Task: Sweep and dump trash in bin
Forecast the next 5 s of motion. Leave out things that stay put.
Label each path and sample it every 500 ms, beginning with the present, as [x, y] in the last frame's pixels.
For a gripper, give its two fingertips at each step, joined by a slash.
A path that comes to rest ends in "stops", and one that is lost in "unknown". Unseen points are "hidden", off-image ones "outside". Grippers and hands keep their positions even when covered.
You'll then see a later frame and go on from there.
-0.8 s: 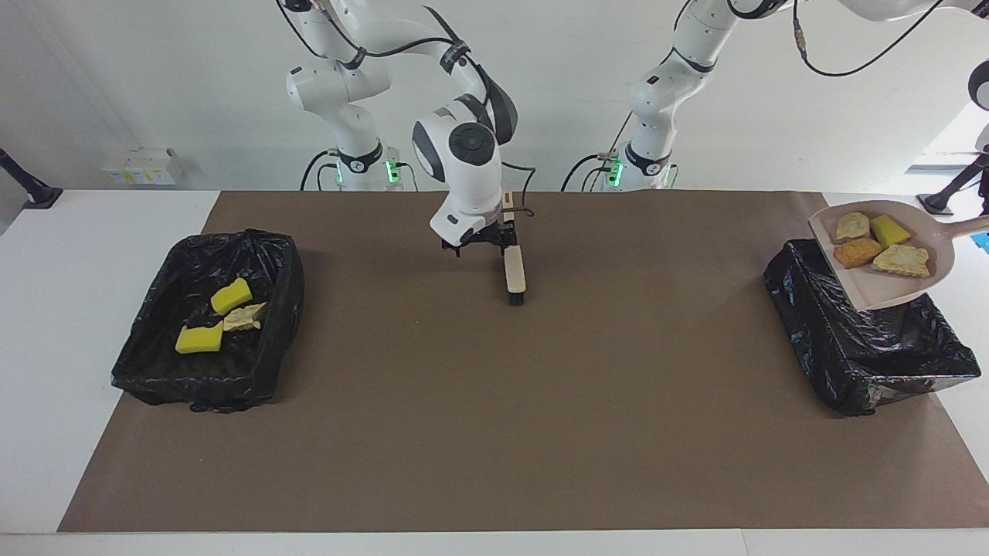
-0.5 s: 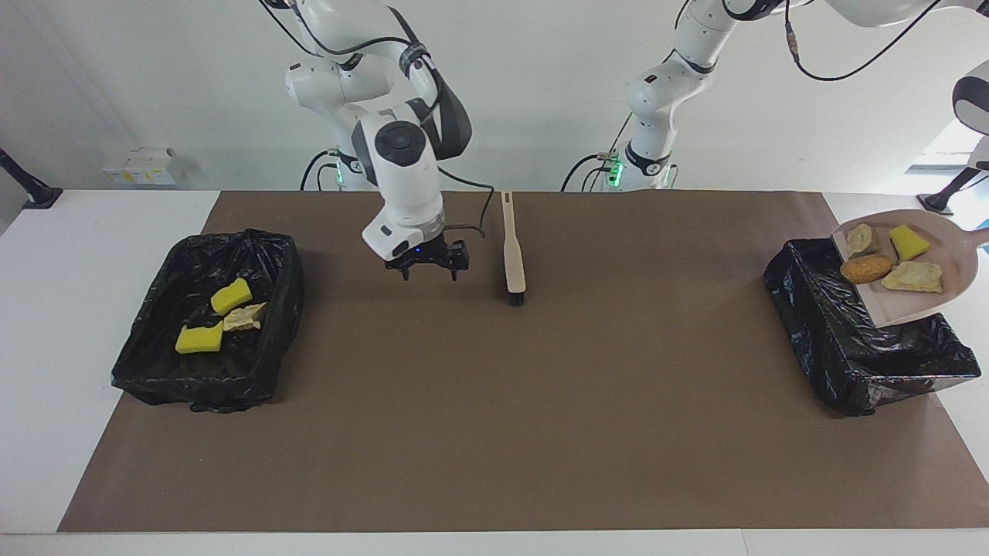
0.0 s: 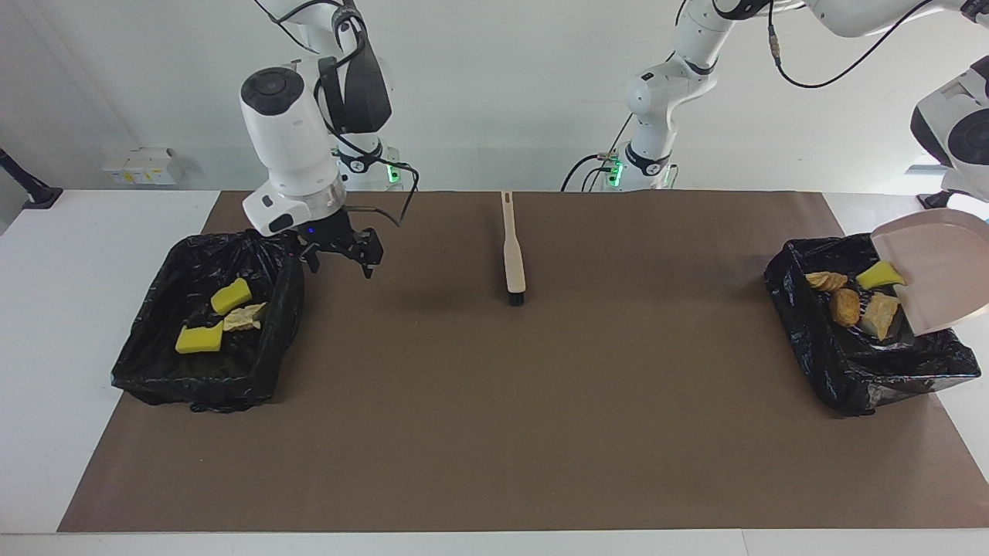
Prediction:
beige dustpan: [943, 267] [939, 251] [855, 272] [759, 305] [693, 340] [613, 375] [558, 388] [530, 388] stops
yellow sponge piece: [879, 275] [887, 289] stops
robot's left gripper: outside outside [942, 209]/[955, 222] [826, 231]/[841, 241] [722, 258]/[739, 264] [610, 298]/[625, 301] [545, 311]/[560, 312] [515, 317]/[530, 317] [505, 317]/[521, 316] [530, 318]/[574, 312] [628, 328]/[676, 325]
robot's right gripper: [319, 270]/[368, 275] [241, 219]/[296, 224] [201, 199]/[256, 207] [206, 200]/[262, 207] [206, 200]/[262, 207] [206, 200]/[262, 207] [206, 200]/[262, 207] [209, 201]/[264, 208] [211, 202]/[266, 208] [215, 202]/[271, 208] [218, 195]/[273, 201]

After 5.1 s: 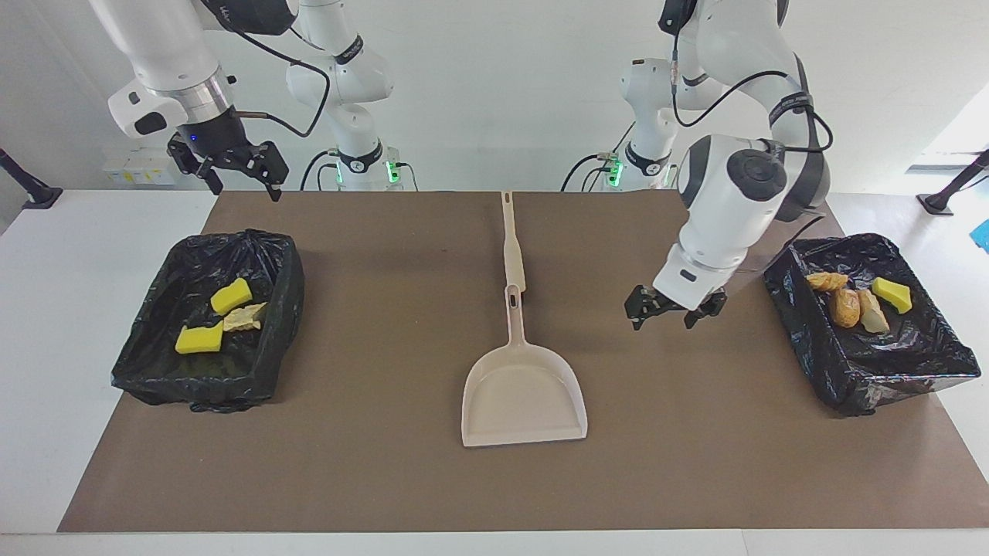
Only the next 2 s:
robot's left gripper: [639, 326]/[687, 325] [726, 283]/[779, 289] [752, 230]/[807, 236] [754, 213]/[809, 217] [759, 201]/[814, 205]

